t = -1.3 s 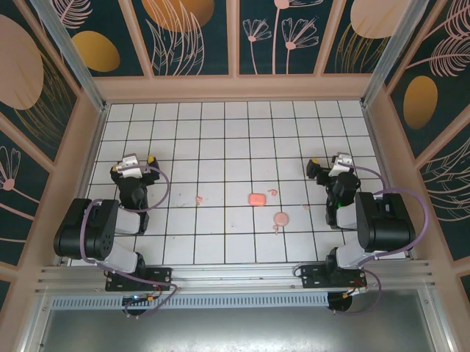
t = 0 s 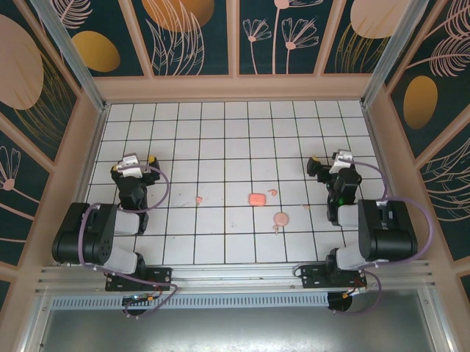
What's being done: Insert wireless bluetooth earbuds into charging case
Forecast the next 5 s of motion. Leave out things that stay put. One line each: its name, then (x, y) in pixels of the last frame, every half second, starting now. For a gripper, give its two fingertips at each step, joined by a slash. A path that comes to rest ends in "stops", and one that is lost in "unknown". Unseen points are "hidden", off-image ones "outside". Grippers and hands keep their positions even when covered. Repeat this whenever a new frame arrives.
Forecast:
round pink charging case: (281, 219) (281, 219) (281, 219) (281, 219) (281, 219) hidden hidden hidden hidden (216, 148) (209, 151)
robot's left gripper: (122, 163)/(148, 157) (141, 145)/(159, 142) (178, 163)/(194, 163) (177, 171)/(192, 169) (177, 175)/(192, 173) (176, 176)/(191, 174) (177, 176)/(190, 174) (184, 164)/(195, 166) (196, 156)/(206, 162) (202, 152)/(211, 160) (203, 150)/(211, 156)
robot's right gripper: (316, 158)/(342, 159) (314, 141)/(340, 144) (279, 183)/(303, 185) (277, 210)/(296, 211) (275, 217)/(293, 216) (274, 220)/(290, 218) (277, 219)/(289, 217) (252, 177)/(264, 179) (226, 141)/(234, 145) (214, 142)/(221, 147) (207, 146)/(213, 150)

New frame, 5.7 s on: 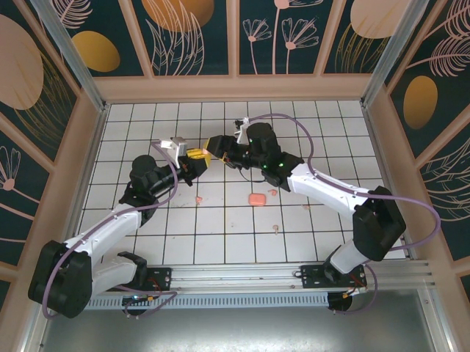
round pink charging case: (209, 152) (212, 151) (218, 149) (222, 146) (224, 147) (226, 149) (227, 149) (227, 151) (228, 157) (229, 166) (224, 169)
robot's left gripper: (206, 152)/(209, 154) (209, 152)/(211, 154) (215, 151)/(217, 154) (219, 147)/(220, 150) (221, 148)/(222, 152) (222, 150)/(223, 154) (223, 149)/(224, 153) (224, 151)/(225, 155) (222, 149)/(225, 162) (220, 161)/(223, 176) (222, 167)/(223, 176)
robot's right gripper: (206, 146)/(214, 150) (213, 140)/(225, 140) (249, 130)/(261, 121) (249, 147)/(257, 130) (244, 151)/(247, 133) (237, 154)/(237, 136) (233, 157)/(232, 143) (232, 153)/(232, 147) (237, 153)/(237, 148) (234, 168)/(234, 162) (229, 171)/(229, 166)

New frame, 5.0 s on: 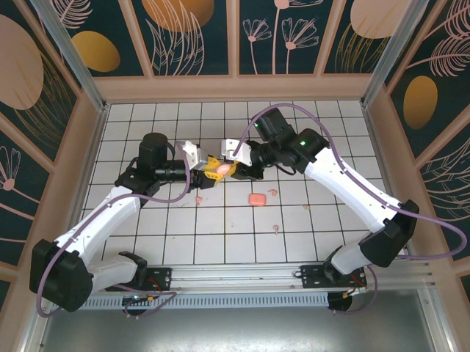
robot's left gripper: (222, 167)/(223, 176) (223, 171)/(223, 175) (223, 171)/(223, 175) (224, 172)/(224, 176) (221, 176)/(222, 180) (218, 173)/(219, 176) (218, 176)/(220, 178) stops
robot's right gripper: (229, 171)/(229, 166) (229, 173)/(229, 163) (232, 164)/(232, 154) (233, 159)/(234, 148) (252, 159)/(258, 152) (275, 189)/(284, 188) (278, 214)/(288, 214) (278, 221)/(287, 221) (275, 225)/(284, 225) (274, 227)/(282, 227) (273, 228)/(282, 227)

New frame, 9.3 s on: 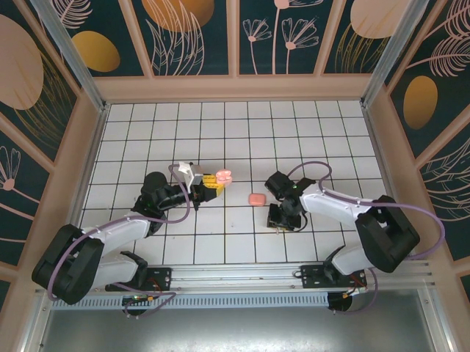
small pink earbud: (278, 230) hidden hidden hidden hidden hidden hidden hidden hidden hidden (223, 174)
robot's right gripper: (273, 227)/(281, 228) (273, 229)/(280, 229) (275, 224)/(279, 224) (263, 186)/(267, 186) (238, 159)/(241, 156) (222, 169)/(225, 166) (221, 169)/(225, 166) (220, 172)/(223, 169) (220, 174)/(224, 170) (219, 175)/(227, 167) (229, 163)/(235, 158)

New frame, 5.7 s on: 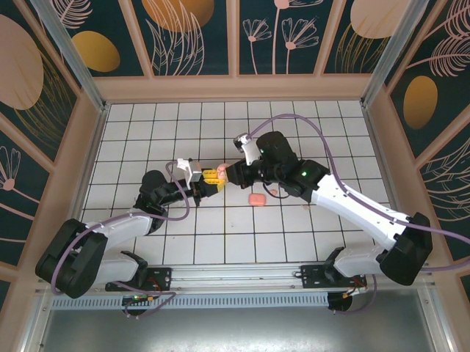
small pink earbud: (306, 208) hidden hidden hidden (306, 207) (306, 205) (303, 202) (302, 202) stops
robot's right gripper: (226, 171)/(229, 169) (228, 172)/(233, 169) (290, 186)/(296, 187) (304, 209)/(311, 212) (302, 208)/(310, 212) (302, 202)/(309, 205) (300, 198)/(307, 201) (302, 198)/(309, 200) (299, 199)/(306, 201) stops

